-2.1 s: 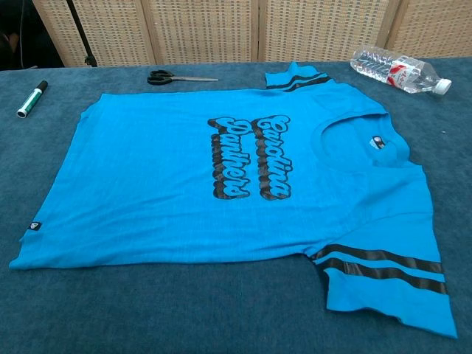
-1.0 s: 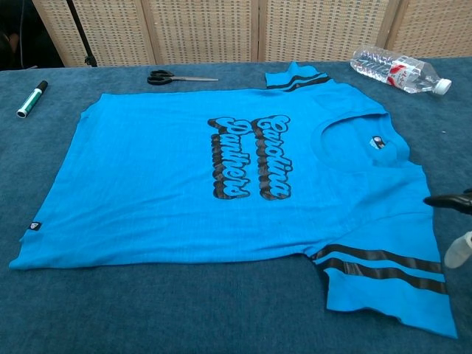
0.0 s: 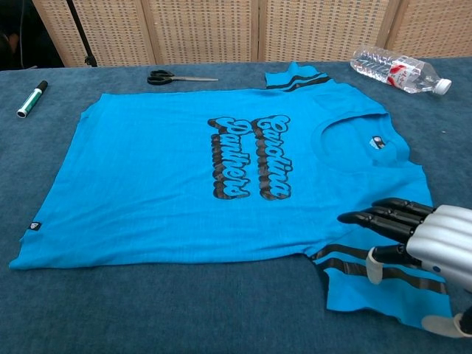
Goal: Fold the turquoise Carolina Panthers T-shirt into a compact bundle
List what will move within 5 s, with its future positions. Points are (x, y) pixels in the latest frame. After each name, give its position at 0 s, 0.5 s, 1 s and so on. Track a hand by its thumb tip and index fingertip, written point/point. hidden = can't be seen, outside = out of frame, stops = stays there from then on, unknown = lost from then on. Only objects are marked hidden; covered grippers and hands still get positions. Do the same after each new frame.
left robot hand: outside outside outside outside outside outside (0, 240)/(7, 167) (0, 247)/(19, 176) (0, 260)/(39, 204) (14, 266)/(48, 217) (17, 270)/(46, 226)
right robot hand: (422, 322)/(375, 282) (404, 321)/(375, 297) (389, 302)/(377, 299) (384, 290)/(372, 290) (385, 263)/(373, 262) (400, 255)/(388, 255) (414, 253)/(401, 253) (416, 251)/(402, 250) stops

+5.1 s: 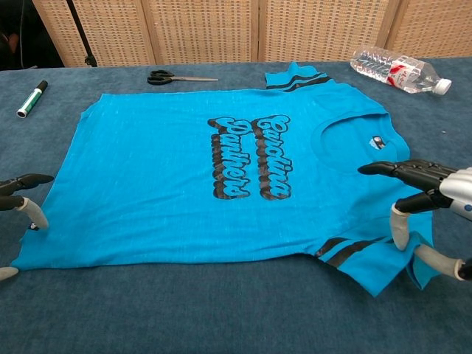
turquoise Carolina Panthers T-shirt: (239, 179) (239, 179) (239, 179) (239, 179) (239, 180) (239, 187) (238, 207) (236, 226) (235, 239) (235, 249) (236, 256)
left robot hand: (18, 271)/(46, 227) (23, 271)/(48, 235) (28, 262)/(45, 241) (28, 253)/(36, 246) (24, 253)/(28, 247) (12, 262)/(16, 256) (0, 290)/(1, 284) (0, 323)/(0, 316) (0, 344)/(0, 337) (0, 353)/(0, 350) (0, 353)/(0, 353)
right robot hand: (414, 249)/(402, 249) (414, 249)/(402, 248) (413, 250)/(401, 249) (413, 251)/(400, 250) (417, 259)/(405, 258) (433, 285)/(418, 284) (459, 329)/(442, 328) (471, 353)/(462, 353) (471, 353)/(471, 353) stops

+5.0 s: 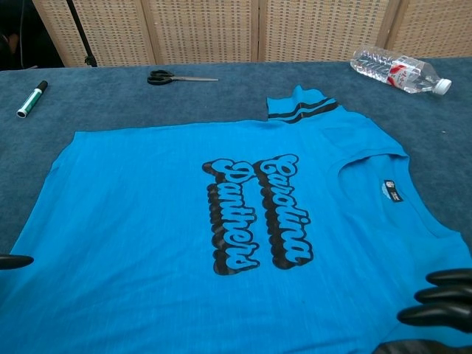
turquoise Carolina Panthers T-shirt: (236, 256) (235, 254) (237, 234) (240, 210) (240, 190) (236, 175) (231, 156) (228, 148) (227, 148) (232, 152) (236, 157)
left robot hand: (0, 353)/(0, 353) (0, 351)/(0, 345) (0, 290)/(0, 282) (2, 216)/(2, 207) (24, 159)/(29, 151) (45, 114)/(48, 106) (60, 94)/(63, 86) (61, 87)/(64, 78) (66, 96)/(69, 86) (62, 91)/(66, 64) (52, 85)/(59, 40)
right robot hand: (471, 353)/(471, 353) (471, 353)/(471, 353) (459, 286)/(449, 287) (441, 202)/(420, 204) (390, 124)/(376, 125) (347, 90)/(337, 90) (323, 60)/(315, 58) (326, 52)/(319, 51) (327, 64)/(321, 62) (324, 70)/(319, 69) (322, 78)/(315, 71)

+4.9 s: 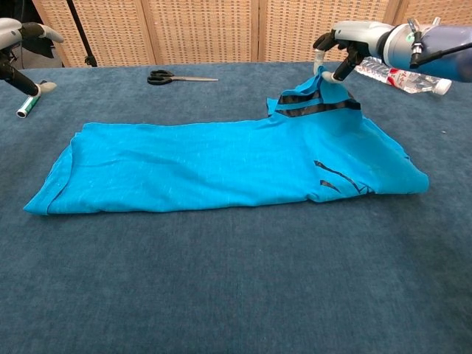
left robot hand: (56, 86)/(63, 41) (38, 85)/(46, 38) (37, 89)/(46, 44) (24, 118)/(42, 68) (7, 157)/(34, 103) (14, 193)/(46, 137) (25, 209)/(56, 153) (31, 214)/(60, 160) (41, 217)/(70, 165) (51, 214)/(78, 169) (55, 211)/(76, 183)
right robot hand: (322, 74)/(316, 74) (322, 94)/(310, 60) (329, 77)/(318, 27) (380, 79)/(367, 14) outside outside outside outside outside outside outside

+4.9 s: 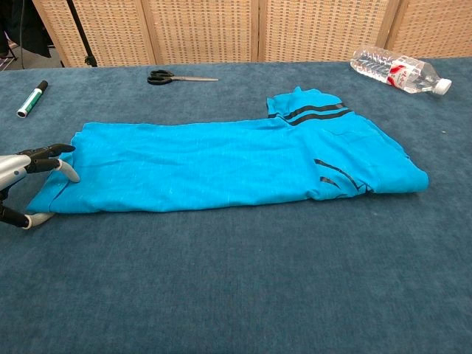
turquoise Carolina Panthers T-shirt: (235, 159) (235, 159) (234, 158) (221, 159) (192, 162) (161, 166) (130, 169) (122, 170) (143, 168) (166, 167) (185, 170)
left robot hand: (55, 212)/(77, 181) (59, 204)/(68, 192) (51, 200)/(58, 188) (44, 197)/(53, 184) outside outside outside outside (22, 101)/(41, 88) (94, 103)/(115, 92) (191, 127)/(211, 119)

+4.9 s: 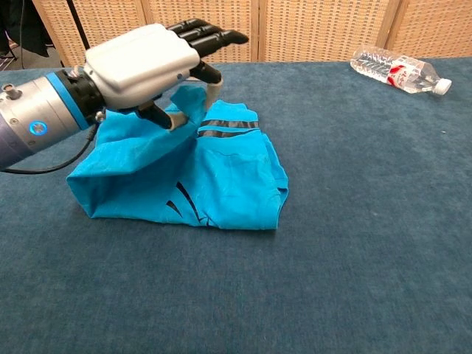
turquoise Carolina Panthers T-shirt: (184, 169) (188, 172) stops
left robot hand: (187, 117)/(206, 109) (207, 166)/(228, 159) (235, 197)/(257, 191) (236, 164)/(281, 99) (221, 153)/(269, 83) (198, 159)/(237, 95) (182, 174)/(220, 118) (194, 174)/(223, 141) (195, 175)/(207, 157) (191, 169)/(195, 155) (193, 154)/(195, 141)

